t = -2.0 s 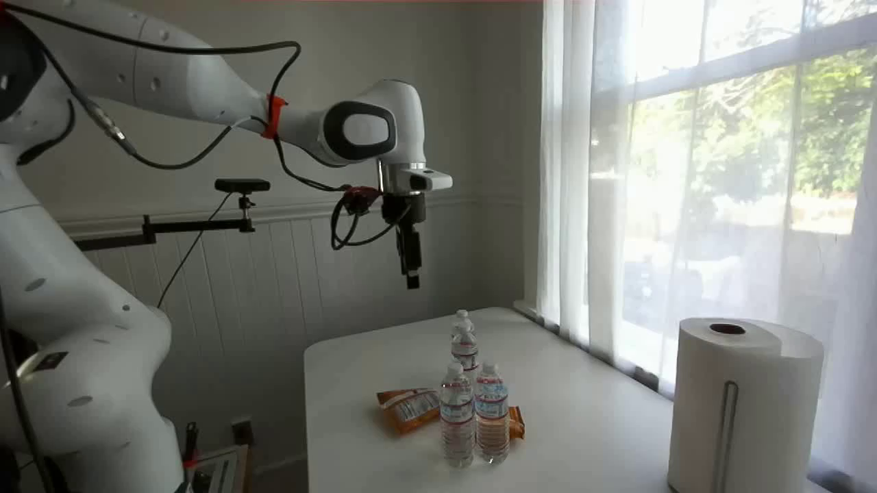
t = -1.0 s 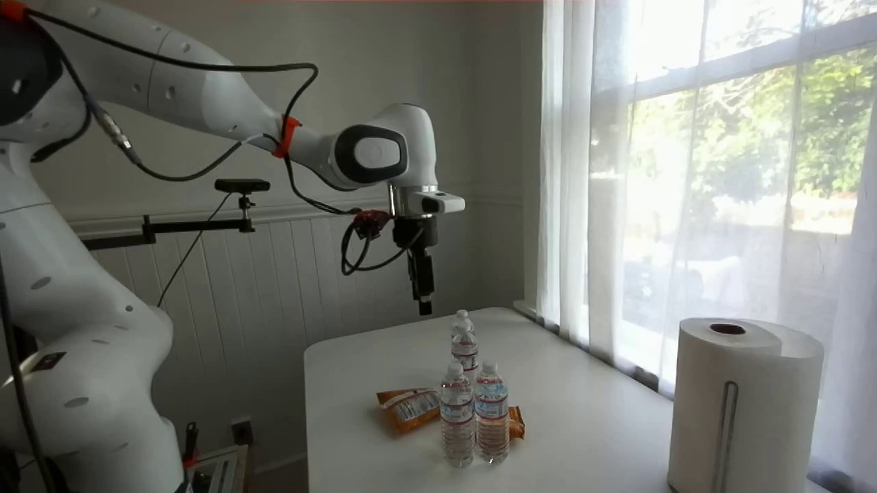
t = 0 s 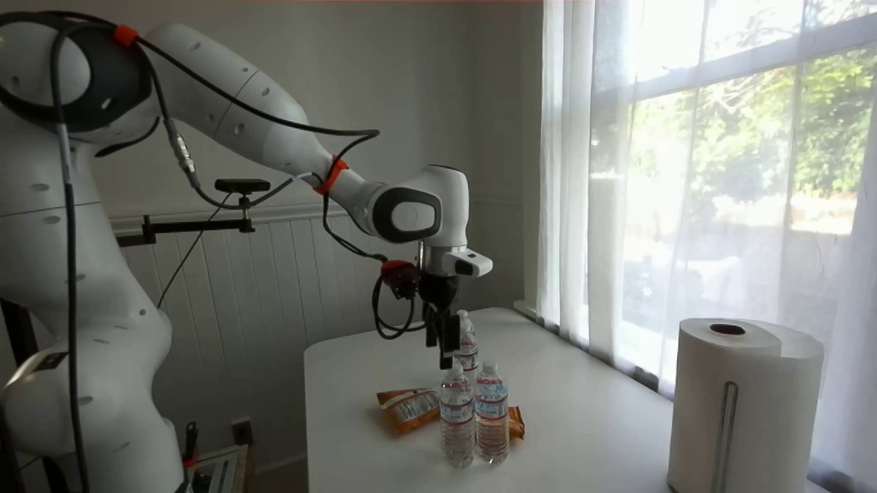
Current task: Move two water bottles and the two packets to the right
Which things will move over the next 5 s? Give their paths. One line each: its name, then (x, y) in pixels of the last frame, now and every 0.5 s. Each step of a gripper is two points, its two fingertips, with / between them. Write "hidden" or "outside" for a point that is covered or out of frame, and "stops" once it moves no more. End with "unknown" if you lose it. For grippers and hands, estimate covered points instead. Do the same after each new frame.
clear water bottle: (456, 416) (456, 416) (456, 416) (456, 417) (452, 420) (448, 423) (448, 426) (465, 440) (466, 444) (481, 455) (525, 468)
gripper: (446, 367)/(433, 347) (451, 371)/(434, 351) (458, 370)/(441, 352) (457, 377)/(443, 363) (455, 379)/(449, 372) (452, 380)/(446, 373) (448, 382)/(442, 374) (462, 392)/(457, 383) (463, 395)/(458, 385) (472, 415)/(467, 404) (517, 430)/(513, 416)

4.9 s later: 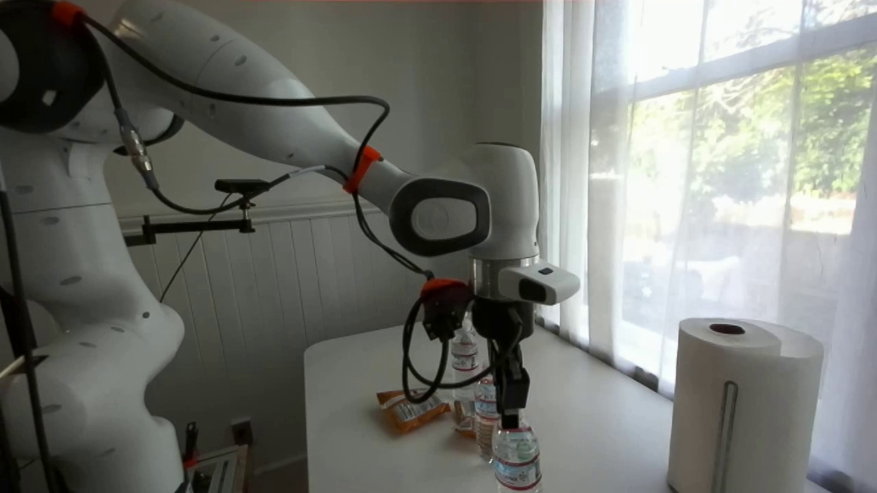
clear water bottle: (517, 467) (576, 476) (619, 488) hidden hidden hidden hidden hidden hidden hidden hidden
gripper: (510, 428)/(506, 415) (568, 458)/(563, 440) (616, 490)/(608, 470) outside outside outside/(671, 466) (650, 437)/(619, 390) (538, 394)/(522, 361) (479, 388)/(466, 361) (481, 390)/(468, 363) (442, 383)/(428, 359)

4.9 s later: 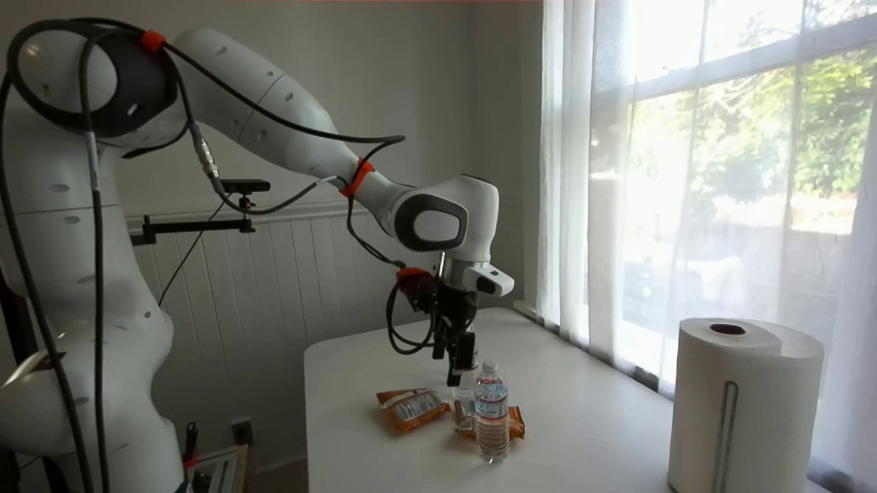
orange snack packet: (412, 408) (412, 408) (412, 408) (412, 408) (412, 408) (417, 404) (421, 399) (414, 402) (413, 424) (437, 438) (462, 452)
gripper: (453, 385)/(439, 361) (421, 382)/(405, 361) (415, 389)/(395, 372) (425, 403)/(403, 387) (425, 407)/(406, 390) (423, 405)/(413, 396) (422, 392)/(422, 392) (413, 394)/(413, 393) (413, 417)/(413, 417) (459, 444)/(458, 444) (467, 447)/(466, 447)

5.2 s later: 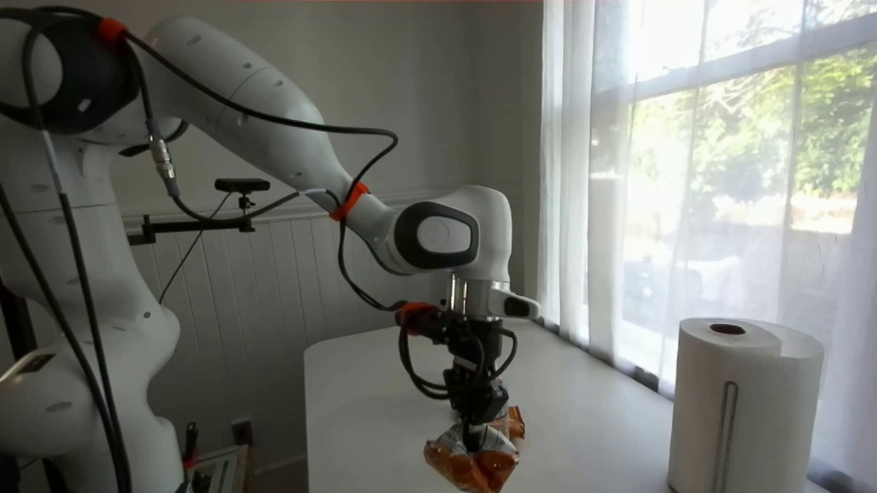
orange snack packet: (471, 457) (526, 475) hidden hidden hidden hidden hidden hidden hidden hidden hidden
gripper: (470, 449)/(470, 448) (526, 473)/(526, 472) outside outside outside outside outside outside outside (643, 483)/(587, 447) (570, 409)/(528, 382)

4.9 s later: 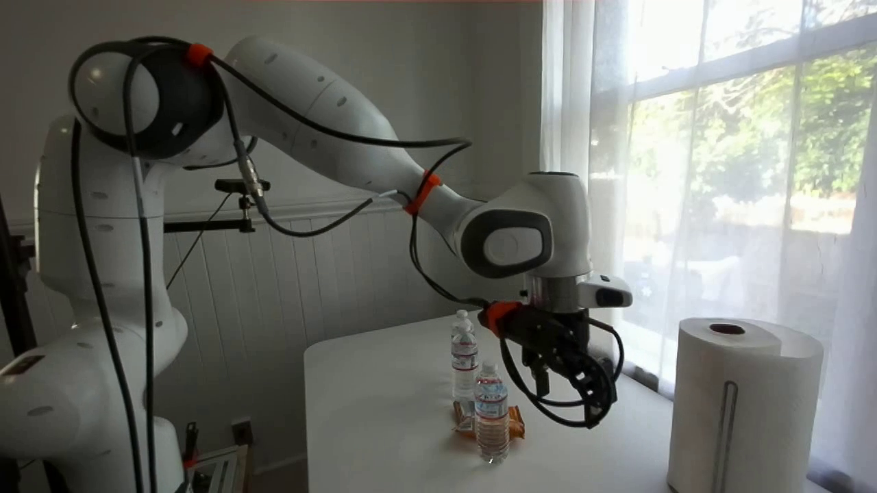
clear water bottle: (491, 415) (491, 415) (491, 415) (491, 415) (491, 415) (491, 416) (494, 422) (498, 445) (508, 470) (519, 485) hidden
gripper: (591, 426)/(545, 397) (528, 378)/(494, 354) (506, 374)/(475, 352) (504, 378)/(476, 358) (502, 381)/(482, 368) (498, 380)/(487, 372) (501, 384)/(489, 376) (507, 405)/(493, 396) (519, 448)/(502, 435) outside outside

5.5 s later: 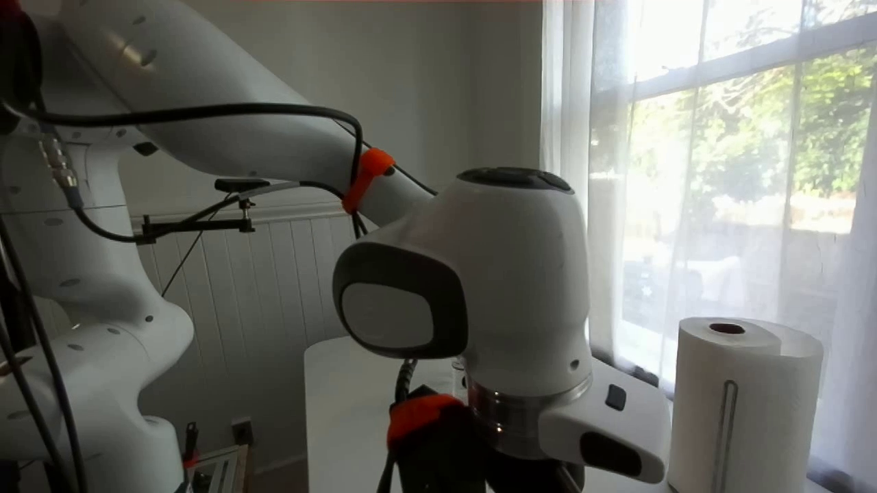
gripper: outside outside outside/(557, 473) (553, 427)/(522, 381) (509, 396)/(494, 363) (490, 413)/(480, 379) (487, 430)/(476, 394) (487, 433)/(476, 400) (486, 430)/(481, 416) (485, 425)/(485, 424) (480, 435)/(479, 434)

